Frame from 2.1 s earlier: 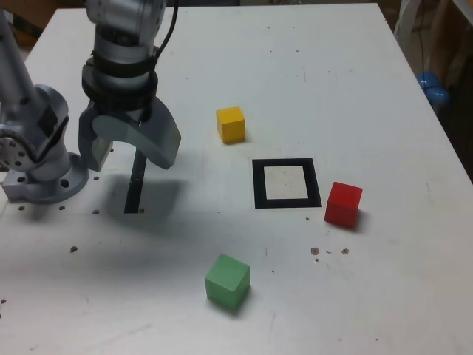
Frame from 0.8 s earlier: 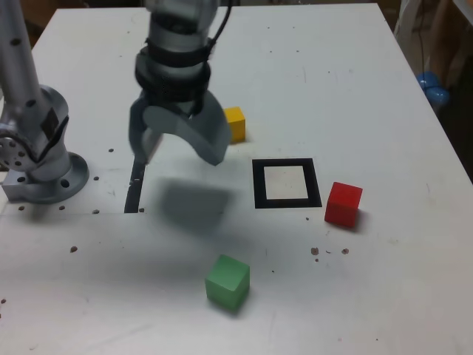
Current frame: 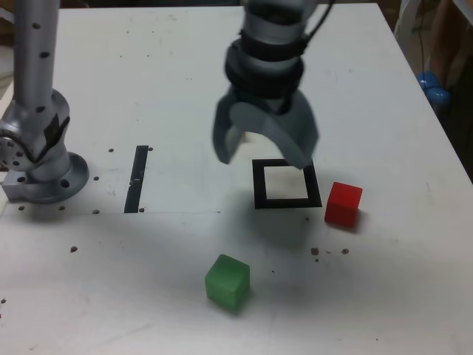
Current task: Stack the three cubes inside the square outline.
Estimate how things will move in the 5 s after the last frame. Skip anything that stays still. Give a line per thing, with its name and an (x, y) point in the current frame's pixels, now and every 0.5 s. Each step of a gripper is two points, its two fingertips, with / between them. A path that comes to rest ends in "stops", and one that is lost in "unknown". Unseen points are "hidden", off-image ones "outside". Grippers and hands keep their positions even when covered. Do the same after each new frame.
red cube: (344, 204) (344, 204) (344, 204) (341, 204) (338, 205) (326, 198) (302, 182) (277, 166) (280, 171) (284, 175) (285, 176)
gripper: (302, 180)/(236, 153) (353, 198)/(284, 168) (376, 226)/(311, 197) (371, 236)/(322, 213) (346, 225)/(323, 215) (339, 223)/(317, 213) (306, 189)/(283, 182) (288, 183)/(265, 179) (291, 188)/(269, 183) (331, 197)/(266, 184) (304, 152)/(239, 144)

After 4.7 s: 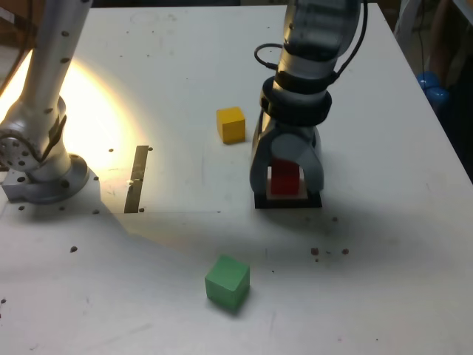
yellow cube: (231, 125) (231, 125) (231, 125) (231, 125) (230, 125) (226, 122) (239, 124) (265, 128) (280, 143) (286, 154) (287, 155)
gripper: (328, 195)/(264, 183) (283, 133)/(220, 128) (256, 120)/(197, 115) (254, 140)/(208, 133) (233, 136)/(215, 134) (233, 137)/(215, 135) (245, 127)/(225, 124) (273, 138)/(252, 134) (292, 160)/(270, 155) (332, 172)/(269, 158) (330, 163)/(262, 149)

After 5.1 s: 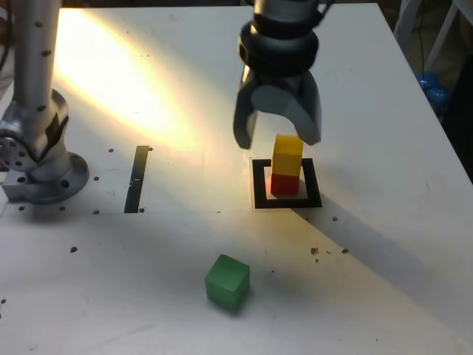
green cube: (228, 282) (228, 282) (228, 282) (228, 282) (227, 281) (222, 279) (219, 251) (246, 159) (267, 120) (280, 121) (286, 128)
gripper: (325, 152)/(256, 139) (296, 192)/(225, 165) (268, 249)/(200, 213) (256, 298)/(193, 258) (240, 307)/(203, 282) (231, 299)/(210, 286) (226, 279)/(205, 266) (257, 178)/(233, 169) (280, 131)/(256, 125) (292, 140)/(269, 134) (296, 147)/(271, 140)

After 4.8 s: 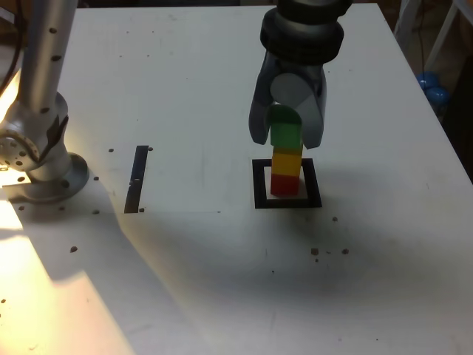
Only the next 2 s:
gripper: (297, 144)/(274, 138) (337, 158)/(268, 141) (334, 142)/(262, 127) (242, 132)/(173, 119) (183, 169)/(118, 152)

